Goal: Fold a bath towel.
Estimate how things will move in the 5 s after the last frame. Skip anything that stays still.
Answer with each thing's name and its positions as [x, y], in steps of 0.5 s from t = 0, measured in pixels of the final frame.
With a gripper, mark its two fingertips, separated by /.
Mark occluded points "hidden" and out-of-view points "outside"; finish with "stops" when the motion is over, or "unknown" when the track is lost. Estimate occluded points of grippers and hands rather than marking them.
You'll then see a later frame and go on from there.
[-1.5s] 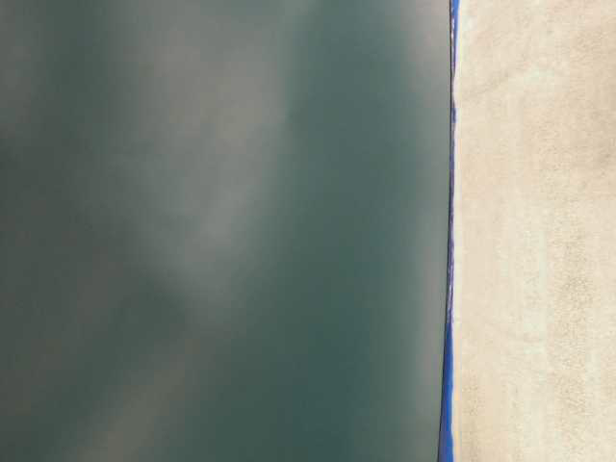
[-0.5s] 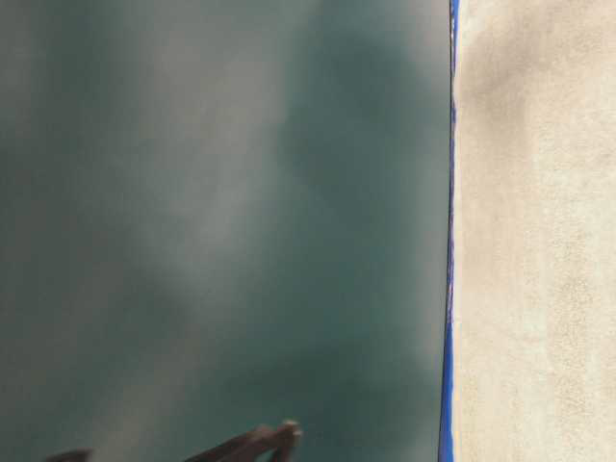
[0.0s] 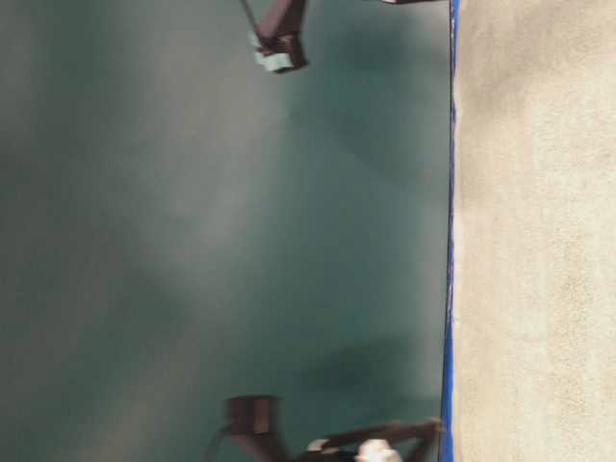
beige bath towel: [535, 233] [512, 233] [490, 234] [480, 233] [525, 229] [593, 231] [603, 221] stops
left gripper: [440, 424]/[400, 425] [398, 433]/[371, 433] [356, 442]/[341, 441] [323, 449]/[318, 447] outside outside outside outside outside outside outside

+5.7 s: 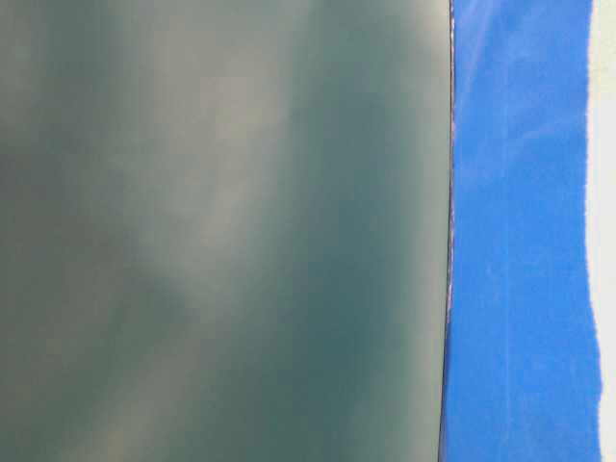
beige bath towel: [603, 221] [544, 229] [447, 236] [365, 242] [321, 242] [372, 217] [514, 186] [534, 178] [541, 188] stops
right gripper: outside outside outside outside [181, 29]/[179, 21] outside [341, 61]/[338, 53] [391, 133]/[388, 125] [379, 85]/[374, 80] outside [504, 0]/[491, 0]

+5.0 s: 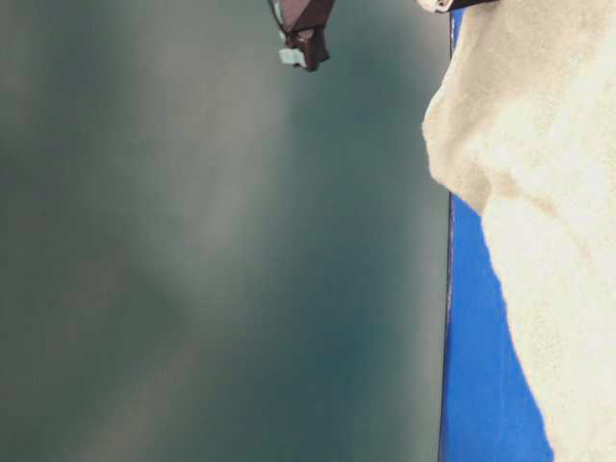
beige bath towel: [541, 189] [541, 189] [543, 205] [545, 222] [547, 237] [549, 241] [550, 245] stops
right gripper: [504, 0]/[491, 0] [506, 1]/[500, 0] [527, 56]/[520, 52] [550, 115]/[541, 108] [571, 175]/[559, 162] [585, 234]/[563, 205] [600, 294]/[567, 249] [509, 220]/[492, 187] [395, 114]/[399, 99] [398, 113]/[402, 99] [411, 103]/[416, 90]

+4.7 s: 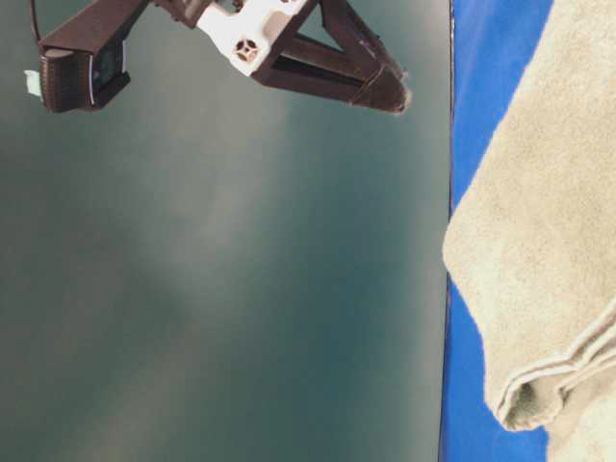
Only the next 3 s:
beige bath towel: [551, 245] [551, 245] [551, 245] [550, 245] [510, 229] [520, 228] [527, 227]
left gripper: outside outside outside outside [412, 125]/[387, 98] [501, 91]/[473, 69] [521, 83]/[465, 55]
right gripper: [404, 108]/[409, 94] [416, 99]/[421, 87] [424, 91]/[428, 78] [428, 39]/[432, 26] outside outside outside

